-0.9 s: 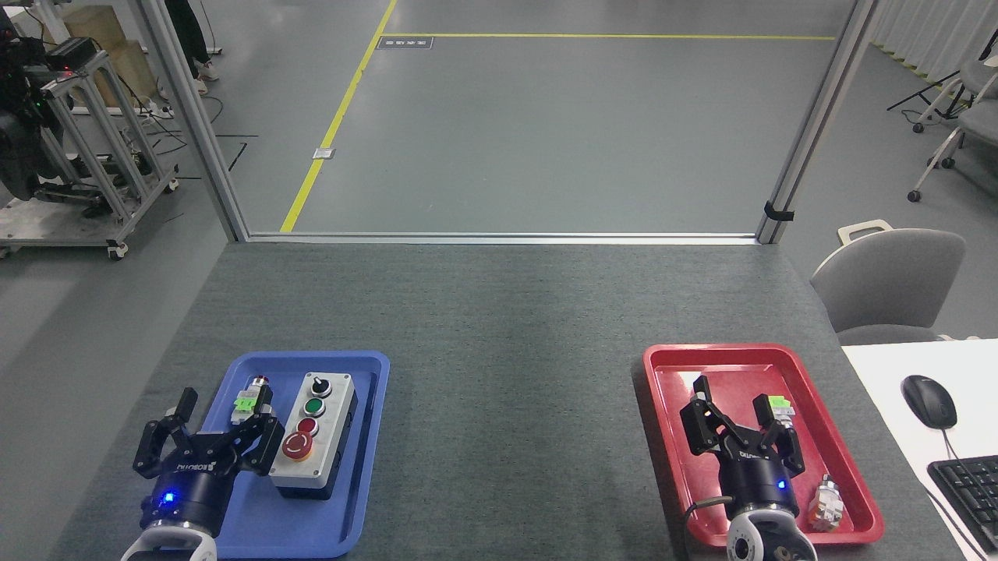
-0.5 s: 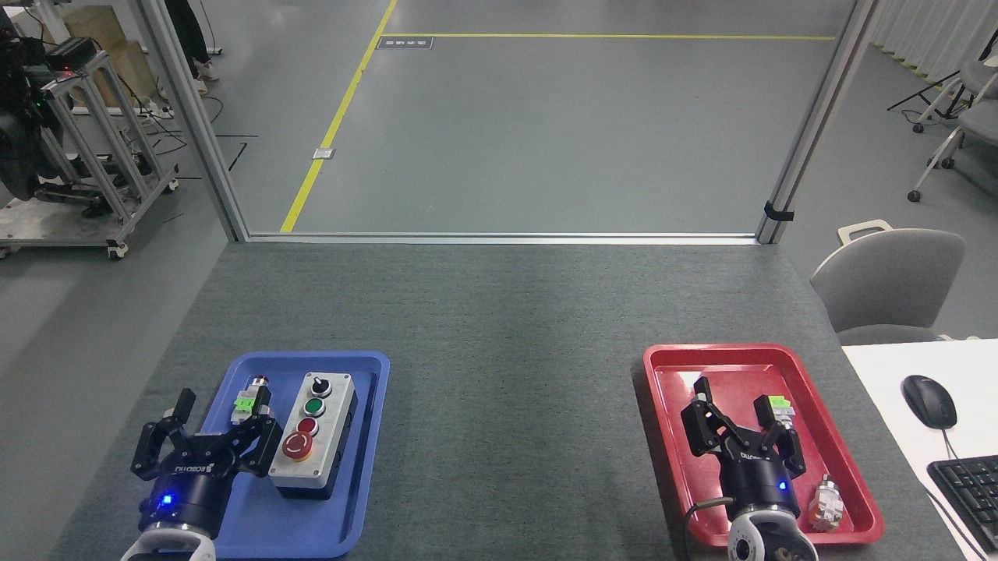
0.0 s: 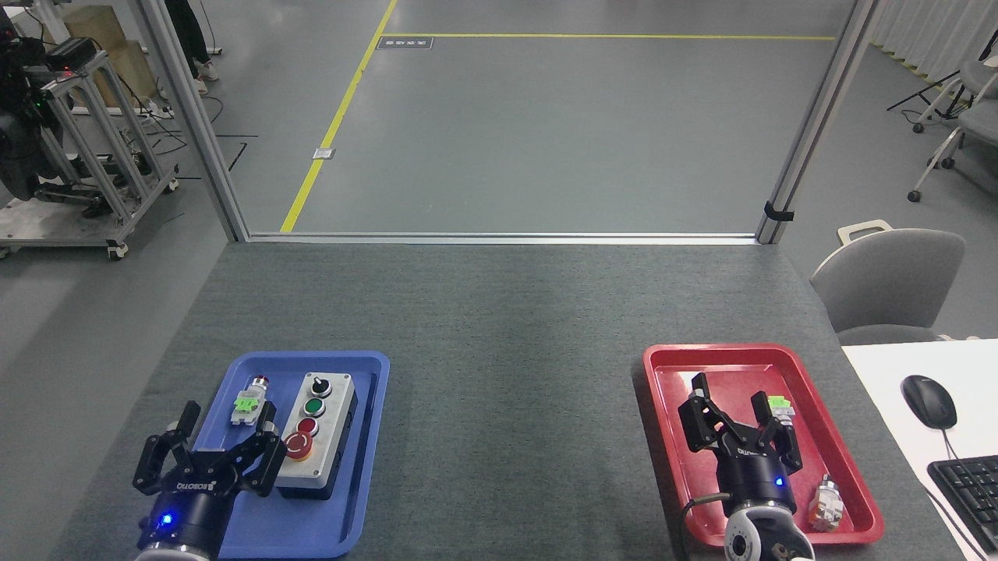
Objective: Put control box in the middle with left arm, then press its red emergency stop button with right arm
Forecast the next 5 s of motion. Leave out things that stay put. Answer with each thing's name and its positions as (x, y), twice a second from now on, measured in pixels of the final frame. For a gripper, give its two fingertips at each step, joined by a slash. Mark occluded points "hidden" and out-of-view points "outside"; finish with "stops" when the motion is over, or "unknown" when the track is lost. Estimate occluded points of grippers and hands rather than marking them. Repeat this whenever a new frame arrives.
grey control box with buttons: (313, 435) (313, 435) (313, 435) (313, 435) (316, 433) (317, 430) (318, 423) (321, 405) (380, 372) (465, 387) (517, 422)
robot's left gripper: (193, 400)/(262, 399) (249, 436)/(314, 441) (281, 460)/(343, 468) (269, 455)/(333, 458) (275, 454)/(338, 457) (278, 441)/(338, 443) (305, 430)/(311, 430) (309, 409)/(309, 409) (351, 375)/(351, 375) (458, 389)/(458, 389) (516, 427)/(516, 427)

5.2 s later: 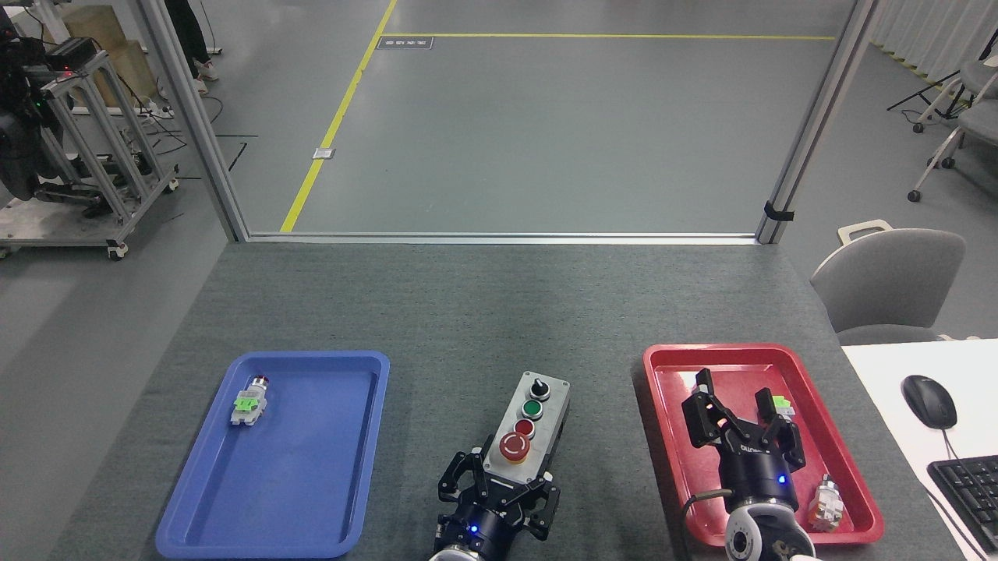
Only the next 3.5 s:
grey control box with buttons: (527, 433) (531, 450) stops
robot's left gripper: (520, 437)/(520, 437) (496, 445)/(554, 464) (495, 462)/(554, 487) (430, 487)/(489, 516) (304, 417)/(366, 430) (272, 342)/(332, 344) (267, 337)/(323, 333) (268, 333)/(324, 329)
robot's right gripper: (758, 387)/(703, 370) (761, 384)/(705, 367) (749, 373)/(714, 363) (661, 333)/(661, 333) (541, 405)/(541, 405) (499, 426)/(499, 426) (497, 446)/(497, 446) (623, 354)/(572, 362)

